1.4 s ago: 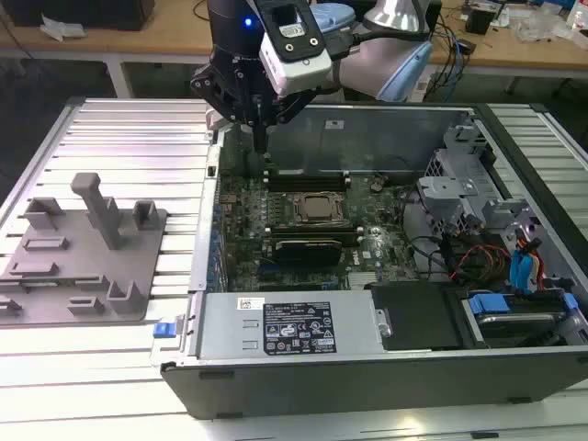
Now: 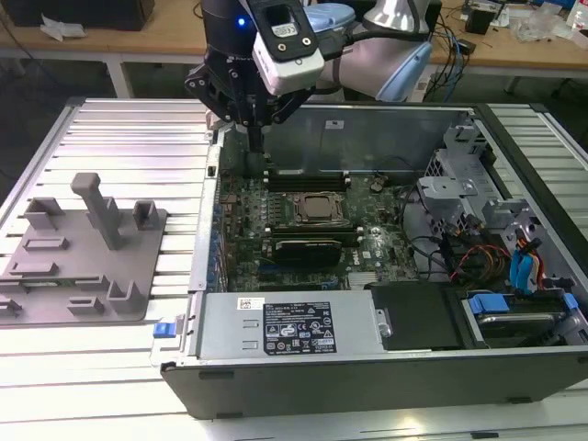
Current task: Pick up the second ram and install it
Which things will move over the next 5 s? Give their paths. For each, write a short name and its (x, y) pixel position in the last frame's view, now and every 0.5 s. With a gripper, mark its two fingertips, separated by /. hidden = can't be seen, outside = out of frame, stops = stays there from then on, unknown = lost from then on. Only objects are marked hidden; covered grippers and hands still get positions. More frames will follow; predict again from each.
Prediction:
gripper: (251, 164)/(251, 164) (239, 164)/(239, 164) (226, 164)/(226, 164) (215, 164)/(215, 164) (201, 164)/(201, 164) (178, 164)/(178, 164) (158, 163)/(158, 163) (137, 163)/(137, 163) (115, 163)/(115, 163) (96, 163)/(96, 163) (82, 163)/(82, 163)

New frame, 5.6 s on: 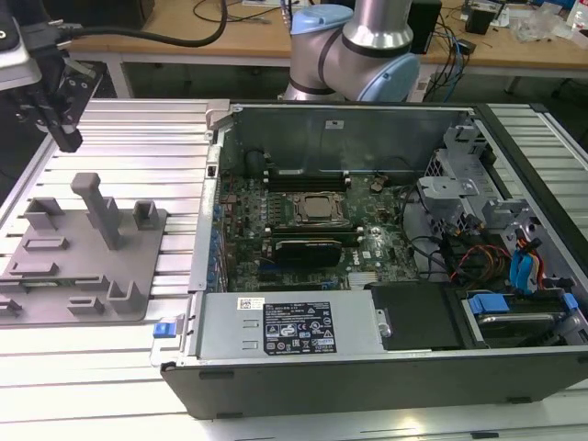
gripper: (67, 163)/(67, 163) (57, 163)/(57, 163) (43, 163)/(43, 163) (31, 163)/(31, 163) (16, 163)/(16, 163) (6, 170)/(6, 170) (1, 177)/(1, 177) outside outside outside outside

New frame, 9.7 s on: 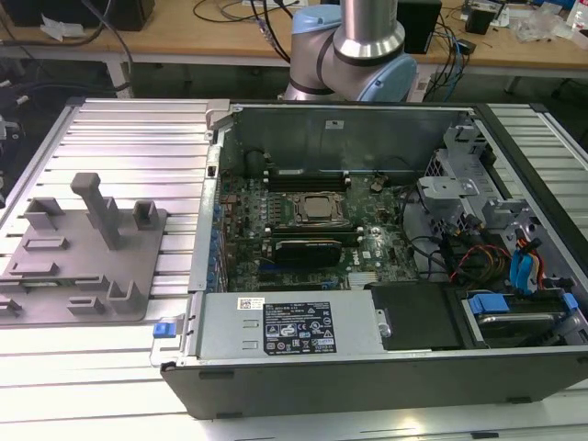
gripper: outside outside outside outside outside outside outside outside (0, 233)/(0, 233) (4, 238)/(4, 238) (7, 241)/(7, 241)

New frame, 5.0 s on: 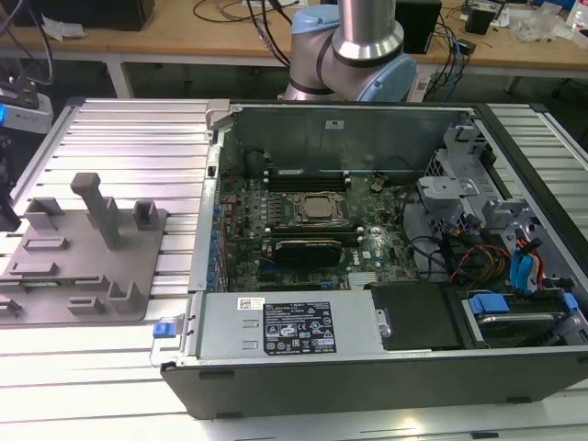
gripper: (7, 241)/(7, 241) (10, 244)/(10, 244) (12, 247)/(12, 247) (14, 249)/(14, 249) (17, 253)/(17, 253) (21, 258)/(21, 258) (23, 261)/(23, 261) (25, 264)/(25, 264) (28, 267)/(28, 267) (29, 274)/(29, 274) (28, 281)/(28, 281)

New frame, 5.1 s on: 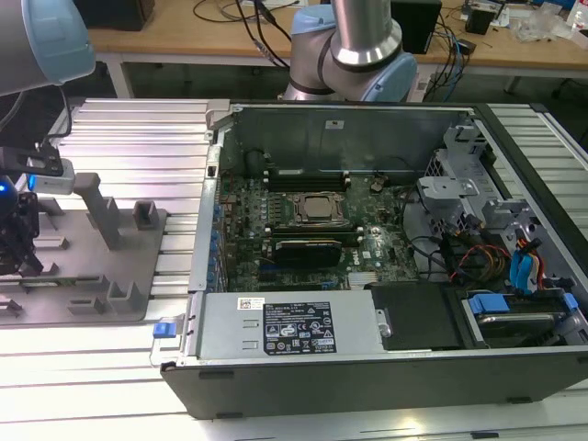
gripper: (28, 283)/(28, 283) (28, 284)/(28, 284) (30, 280)/(26, 288) (33, 283)/(30, 291) (35, 285)/(32, 293) (38, 288)/(34, 296) (38, 288)/(35, 296) (38, 288)/(35, 296) (37, 288)/(34, 296) stops

